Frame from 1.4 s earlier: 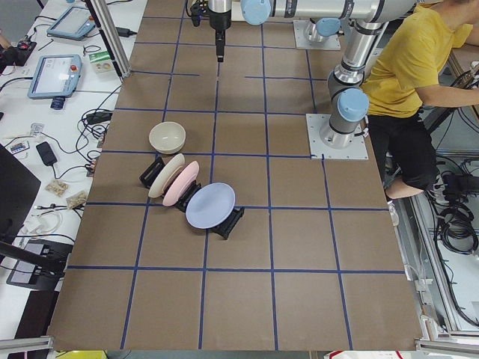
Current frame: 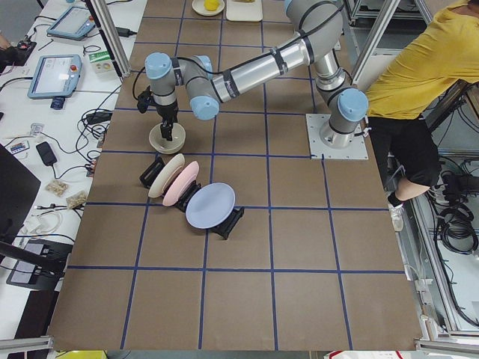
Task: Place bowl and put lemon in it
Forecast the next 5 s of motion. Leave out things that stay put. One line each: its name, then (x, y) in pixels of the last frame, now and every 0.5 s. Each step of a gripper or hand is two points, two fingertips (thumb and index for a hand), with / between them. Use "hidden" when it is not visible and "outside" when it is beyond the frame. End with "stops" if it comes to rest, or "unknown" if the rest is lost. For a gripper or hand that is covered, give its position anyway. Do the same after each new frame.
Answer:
cream bowl: (167, 138) (167, 138) (167, 138) (167, 138) (169, 132) (172, 125) (178, 95) (194, 68) (205, 67) (215, 66) (216, 69)
yellow lemon: (212, 4) (212, 4) (212, 4) (212, 4) hidden hidden hidden hidden hidden (222, 3) (222, 7)
green-handled white rod: hidden hidden hidden hidden hidden hidden hidden hidden hidden (403, 172) (406, 159)
left gripper: (169, 141)/(165, 137) (168, 145)/(165, 141) (168, 150)/(164, 146) (167, 154)/(164, 150) (167, 147)/(165, 144) (168, 139)/(167, 137) (177, 110)/(175, 108) (195, 81)/(194, 78) (208, 79)/(206, 77) (217, 78)/(215, 76) (212, 78)/(212, 74)
right gripper: outside outside outside (209, 10)/(210, 3) outside outside outside outside outside (220, 6)/(220, 1) (221, 12)/(220, 5)
hand on the left: outside outside outside outside outside outside outside outside outside (414, 136)/(406, 147) (425, 126)/(414, 141)

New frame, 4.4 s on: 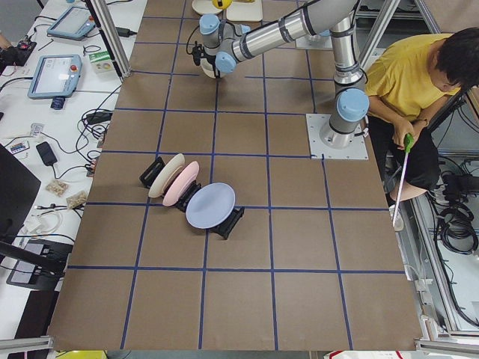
yellow lemon: (222, 2) (222, 7) hidden hidden (218, 63) (218, 65) (218, 68) stops
green-handled white rod: (403, 175) (407, 161) (401, 151) (398, 147) (400, 148) (402, 148) (402, 148) (402, 149) (403, 149) (399, 150) (395, 150)
left gripper: (218, 78)/(216, 76) (213, 79)/(212, 76) (211, 68)/(210, 64) (213, 61)/(212, 57) (218, 59)/(218, 55) (221, 59)/(221, 56) (222, 58)/(222, 55) (223, 56)/(223, 53) stops
right gripper: (220, 5)/(220, 0) (221, 11)/(220, 5) outside outside (215, 65)/(215, 58) (215, 69)/(214, 62) (215, 69)/(214, 61) (214, 62)/(214, 55) (214, 56)/(213, 49) (208, 33)/(207, 28) (202, 13)/(202, 9)
hand on the left: (412, 138)/(405, 147) (423, 129)/(412, 144) (430, 106)/(425, 120) (432, 94)/(432, 108) (432, 93)/(432, 109) (433, 90)/(434, 108) (434, 88)/(436, 107) (435, 90)/(437, 108) (435, 92)/(438, 110) (432, 112)/(430, 124) (430, 130)/(424, 136)
hand on the right: (412, 138)/(408, 148) (417, 135)/(408, 145) (409, 133)/(402, 142) (405, 132)/(400, 140) (406, 131)/(402, 139) (406, 129)/(403, 139) (406, 129)/(403, 139) (406, 129)/(402, 139) (406, 130)/(402, 139) (420, 138)/(415, 148) (433, 145)/(427, 156)

